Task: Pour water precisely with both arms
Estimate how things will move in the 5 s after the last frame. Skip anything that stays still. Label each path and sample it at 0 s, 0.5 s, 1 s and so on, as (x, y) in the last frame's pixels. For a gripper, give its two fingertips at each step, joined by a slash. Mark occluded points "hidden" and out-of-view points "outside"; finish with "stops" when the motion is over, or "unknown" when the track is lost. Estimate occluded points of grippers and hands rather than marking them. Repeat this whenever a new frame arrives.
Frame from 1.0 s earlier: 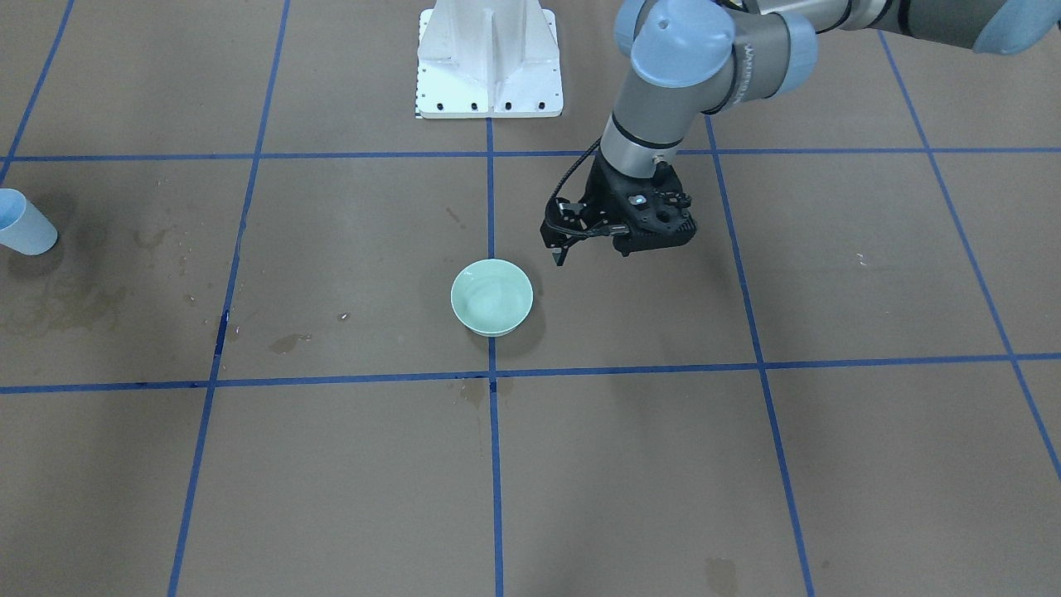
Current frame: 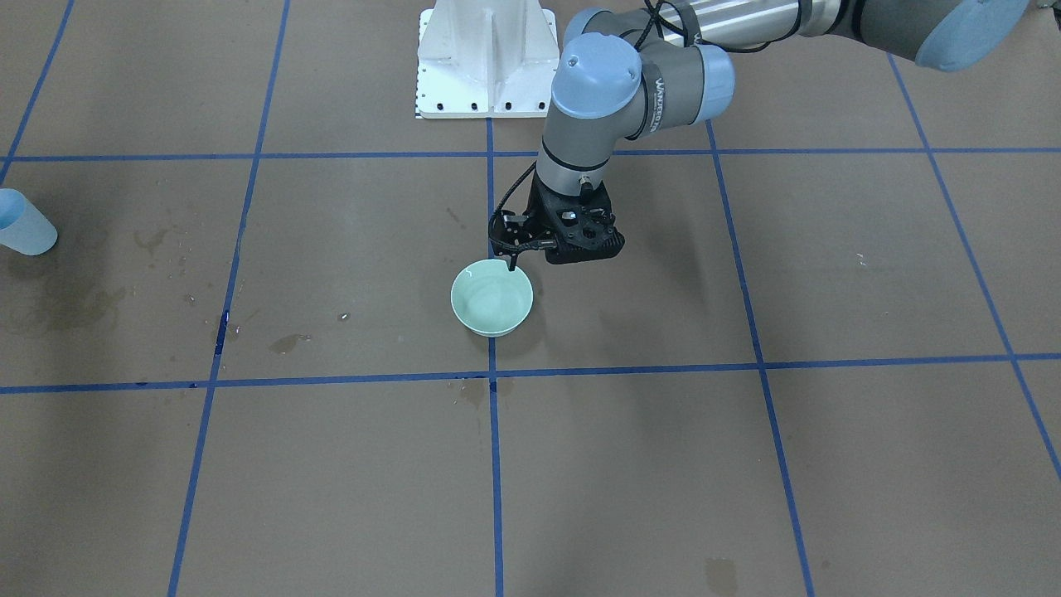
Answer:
pale green bowl: (492, 297) (492, 297) (493, 298) (493, 299) (494, 300) (561, 288) (637, 275) (713, 262) (781, 260) (849, 259) (913, 255)
robot's left gripper: (570, 258)/(511, 264) (564, 265)/(506, 272) (555, 285)/(501, 291) (550, 295)/(513, 299) (532, 298)/(526, 298) (530, 296)/(528, 296) (608, 301)/(606, 302) (740, 264)/(739, 264) (809, 256)/(807, 256) (866, 264)/(865, 264) (953, 253)/(952, 253)

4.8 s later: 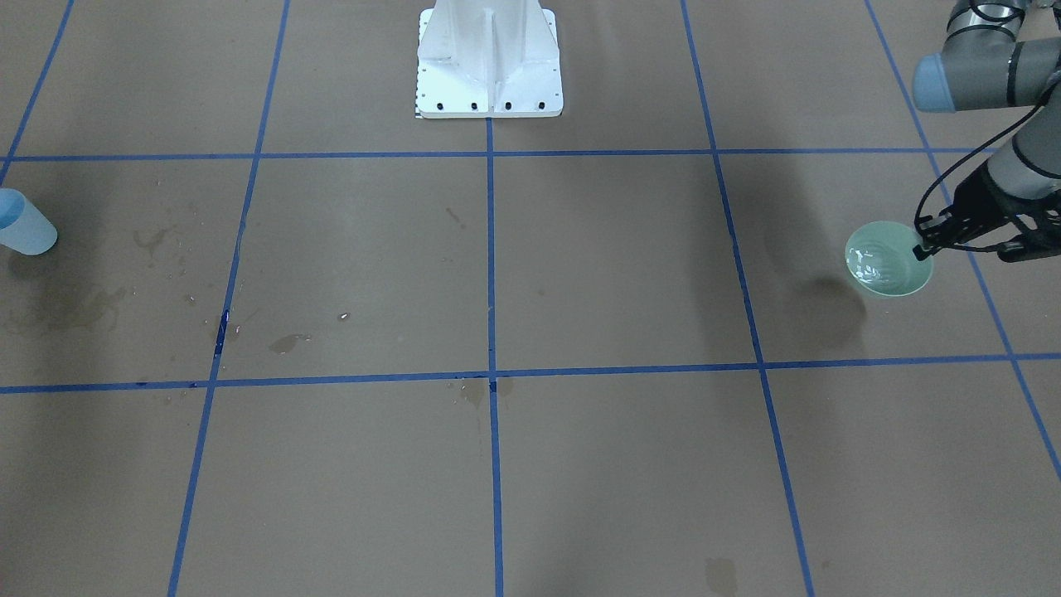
pale green bowl: (889, 259) (949, 250) stops
robot's left gripper: (919, 257)/(917, 257) (981, 248)/(980, 248) (987, 250)/(986, 250) (982, 251)/(979, 251) (1000, 248)/(965, 250) (1041, 265)/(992, 266) outside/(1030, 265) outside outside outside outside

